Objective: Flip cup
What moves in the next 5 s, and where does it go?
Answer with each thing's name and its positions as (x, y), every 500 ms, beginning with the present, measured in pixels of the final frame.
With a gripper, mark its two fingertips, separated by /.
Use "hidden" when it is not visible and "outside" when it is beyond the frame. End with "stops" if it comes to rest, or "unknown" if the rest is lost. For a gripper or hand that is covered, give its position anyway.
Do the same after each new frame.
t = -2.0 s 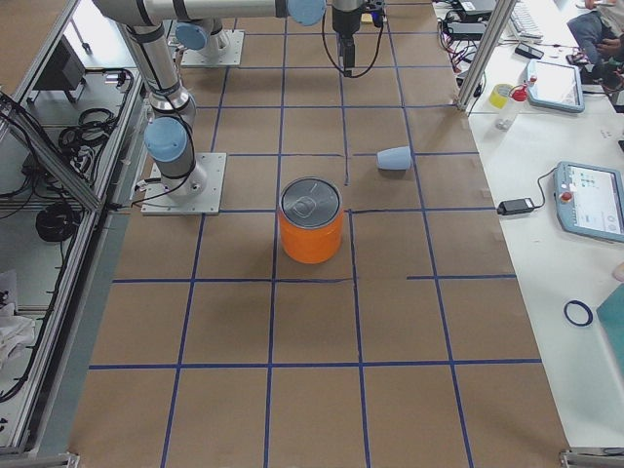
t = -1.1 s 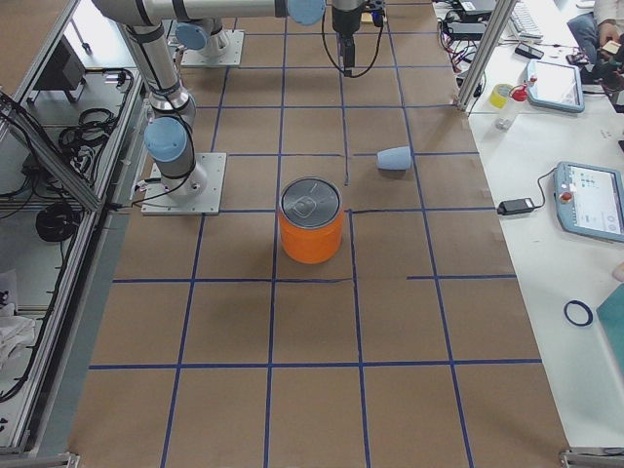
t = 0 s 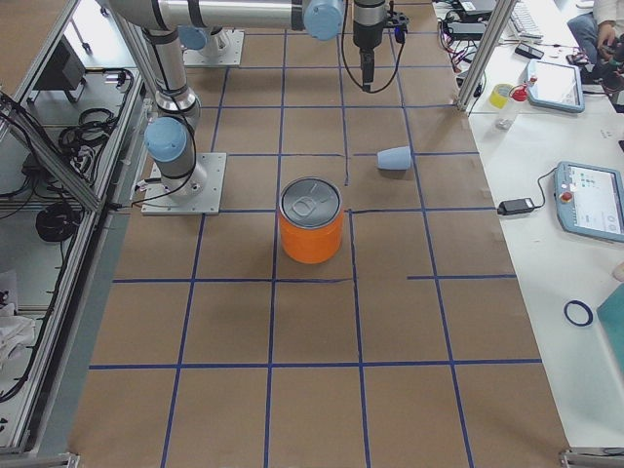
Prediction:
light blue cup: (394, 159) (394, 159) (394, 159) (394, 159) (394, 159) (394, 159) (394, 159) (394, 159) (394, 159) (394, 159) (388, 142)
robot's right gripper: (365, 71)/(367, 91) (398, 99)/(401, 120) (412, 133)/(414, 153) (410, 139)/(412, 159) (407, 142)/(409, 162) (403, 144)/(406, 163) (400, 148)/(403, 167) (399, 150)/(402, 169) (398, 154)/(400, 170) (398, 159)/(399, 166) (398, 148)/(399, 153)

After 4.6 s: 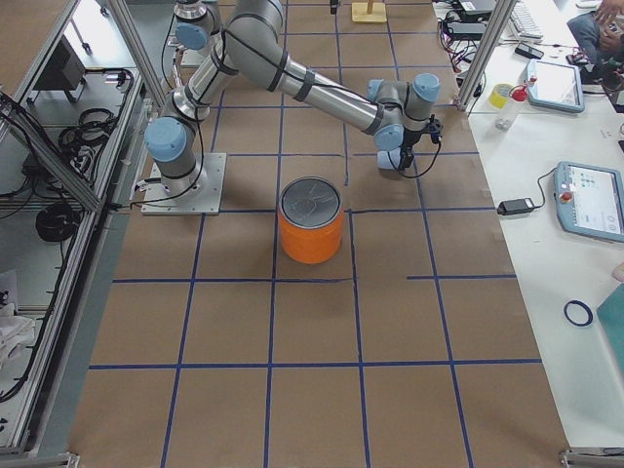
light blue cup: (394, 159) (386, 137) (378, 117) (367, 102) (364, 94) (364, 88) (363, 87) (362, 90) (359, 89) stops
robot's right gripper: (399, 159)/(400, 164) (395, 143)/(397, 148) (382, 117)/(386, 121) (369, 99)/(374, 102) (365, 95)/(370, 97) (364, 88)/(370, 89) (360, 89)/(366, 89) (359, 89)/(364, 89) (357, 88)/(363, 88) (353, 88)/(359, 88) (345, 84)/(357, 84)

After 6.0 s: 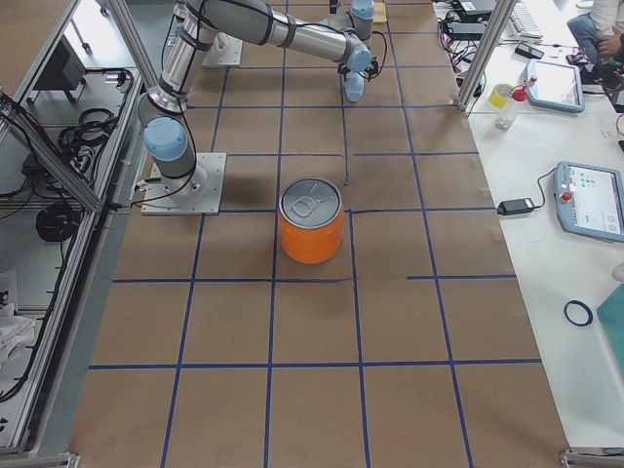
robot's left gripper: (331, 0)/(332, 14) (331, 0)/(332, 14) (331, 0)/(332, 14) (331, 0)/(332, 14) (331, 2)/(332, 16) (336, 4)/(336, 17) (348, 16)/(346, 24) (358, 42)/(356, 43) (362, 56)/(360, 54) (358, 67)/(356, 63) (355, 71)/(354, 67)
robot's right gripper: (345, 80)/(366, 81) (346, 73)/(368, 75) (357, 68)/(380, 74) (368, 58)/(387, 72) (361, 74)/(375, 89) (367, 61)/(378, 78) stops

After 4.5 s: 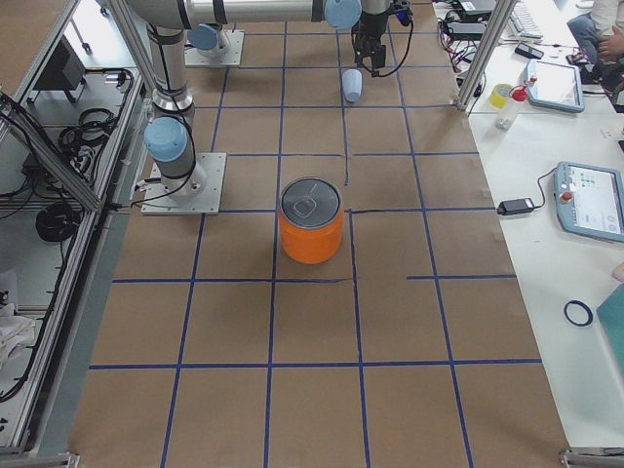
robot's left gripper: (358, 67)/(356, 63) (355, 71)/(354, 67) (352, 75)/(353, 70) (350, 77)/(351, 74) (350, 77)/(350, 76) (352, 71)/(353, 70) (361, 53)/(361, 53) (369, 28)/(369, 28) (369, 26)/(369, 26) (368, 28)/(367, 29) (368, 34)/(368, 34)

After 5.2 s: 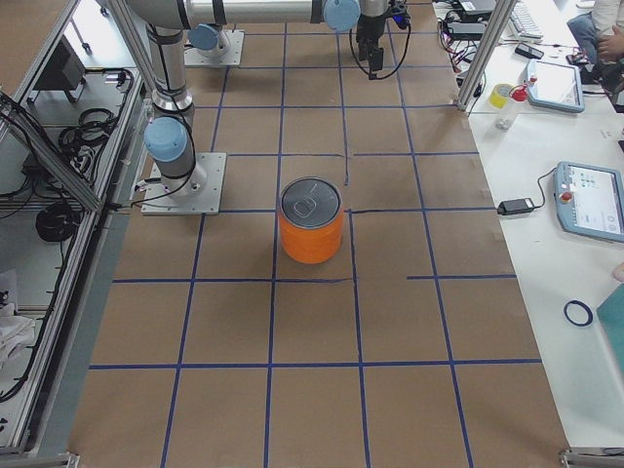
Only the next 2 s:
robot's left gripper: (368, 35)/(368, 36) (368, 35)/(367, 38) (371, 22)/(370, 31) outside/(365, 11) outside

